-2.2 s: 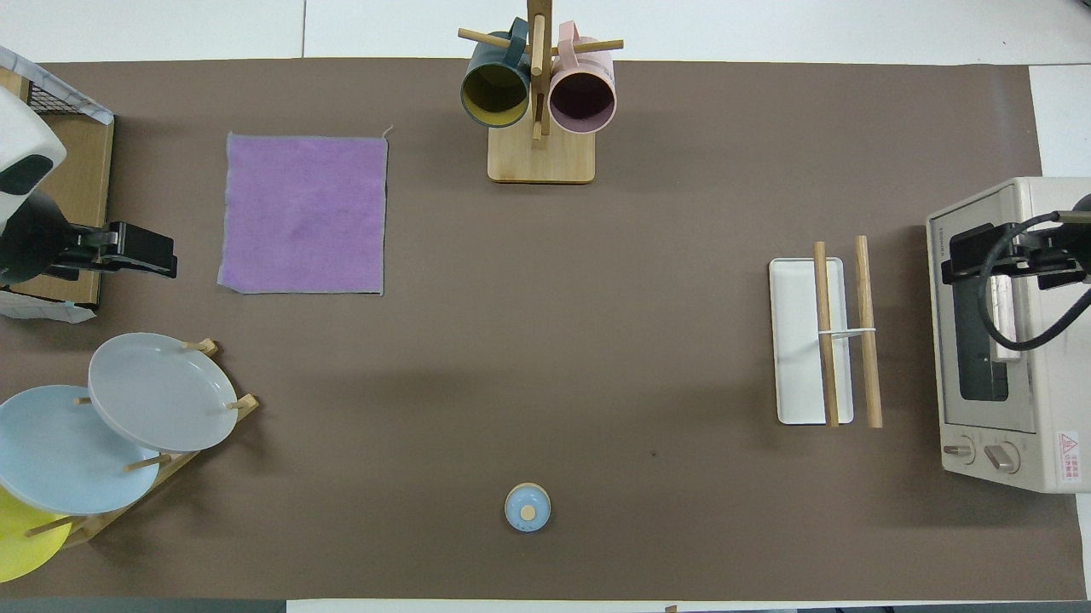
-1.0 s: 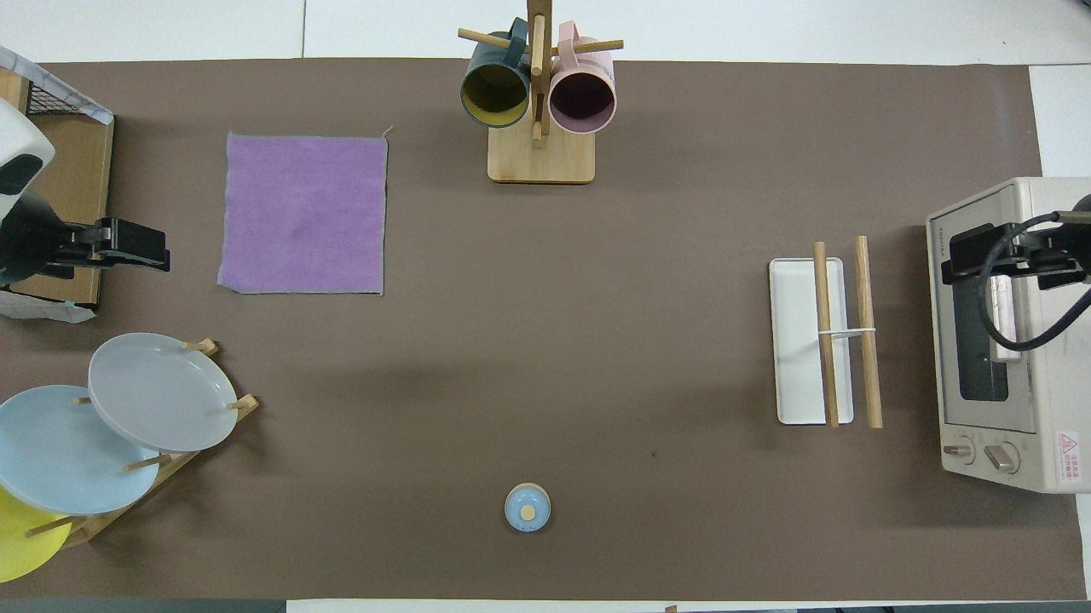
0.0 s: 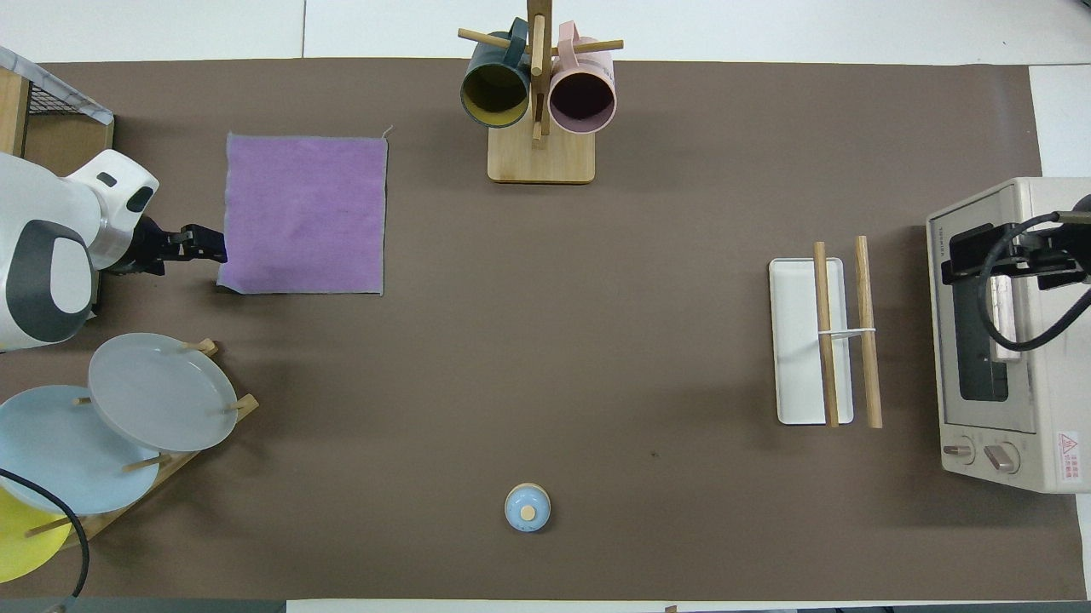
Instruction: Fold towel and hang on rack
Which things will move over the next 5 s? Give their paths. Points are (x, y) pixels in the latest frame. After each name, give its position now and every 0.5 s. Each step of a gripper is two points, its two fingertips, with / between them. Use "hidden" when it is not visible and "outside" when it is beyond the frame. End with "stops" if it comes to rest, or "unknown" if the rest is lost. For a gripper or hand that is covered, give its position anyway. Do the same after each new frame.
purple and grey towel: (303, 215) (303, 215) (303, 215) (303, 215) (303, 215) (330, 213) (349, 216) (353, 220) stops
robot's left gripper: (231, 257)/(176, 270) (242, 258)/(205, 269) (242, 261)/(216, 268) (231, 264)/(230, 265) (230, 259)/(229, 259) (275, 241)/(274, 241) (367, 272)/(364, 272) (338, 254)/(292, 256) (315, 244)/(259, 252) (345, 255)/(299, 263) (345, 259)/(322, 263)
robot's right gripper: (1040, 278)/(949, 273) (1040, 278)/(949, 273) (1041, 280)/(950, 275) (1015, 280)/(929, 274) (972, 280)/(895, 270) (929, 289)/(861, 264) (925, 292)/(858, 267) (860, 298)/(795, 268) (764, 314)/(710, 266) (698, 319)/(654, 259) (692, 320)/(652, 257)

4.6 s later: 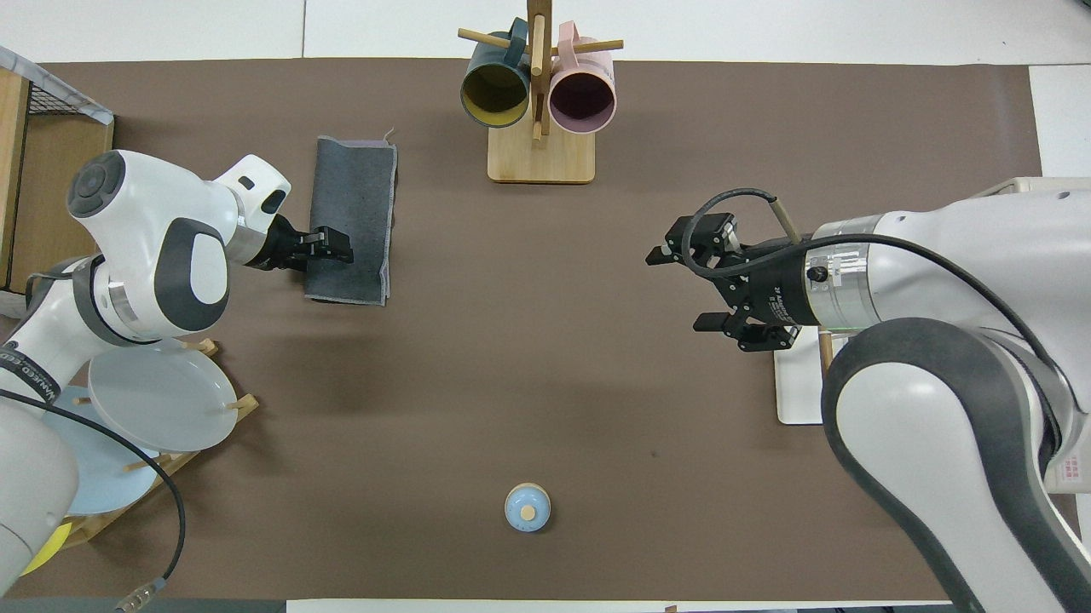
purple and grey towel: (353, 221) (359, 220) (354, 215) (337, 224) (337, 234) (363, 234) (425, 271) (434, 279) stops
robot's left gripper: (347, 255)/(304, 263) (342, 260)/(325, 263) (329, 261)/(328, 261) (303, 224)/(301, 224) (307, 214)/(306, 216) (366, 224)/(366, 226) (417, 261)/(417, 263) stops
robot's right gripper: (696, 319)/(652, 259) (691, 319)/(651, 256) (675, 313)/(644, 241) (656, 310)/(636, 230) (625, 298)/(621, 211) (520, 311)/(523, 225) (466, 279)/(468, 197) (438, 299)/(436, 220) (444, 321)/(439, 245) (438, 305)/(434, 234) (436, 248)/(435, 231)

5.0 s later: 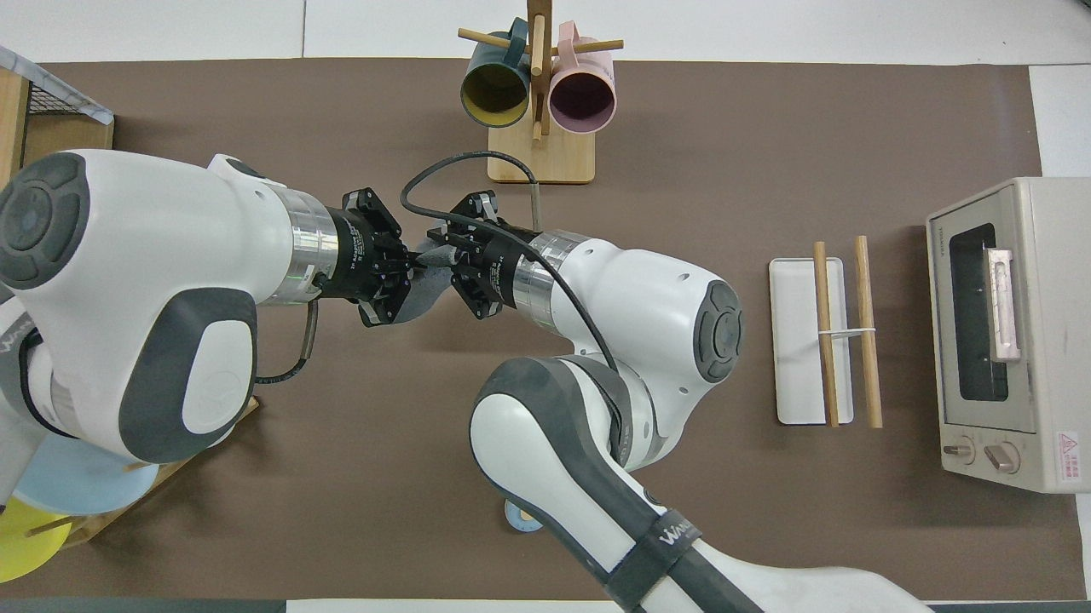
purple and grey towel: (430, 279) (430, 281) (561, 279) (723, 315) (816, 335) (844, 330) (854, 329) (853, 329) (833, 330) stops
robot's left gripper: (416, 259)/(416, 261) (416, 259)/(416, 261) (421, 233)/(430, 294) (367, 205)/(345, 282) (256, 212)/(196, 258) (197, 248)/(113, 263) (195, 281)/(110, 288) (140, 258)/(50, 270) stops
robot's right gripper: (435, 250)/(434, 231) (441, 251)/(441, 249) (561, 247)/(560, 246) (741, 291)/(740, 290) (871, 320)/(870, 320) (918, 312)/(916, 312) (931, 310)/(930, 311) (948, 312)/(939, 313) (984, 301)/(915, 305) (1059, 282)/(966, 284) (1054, 288)/(959, 288)

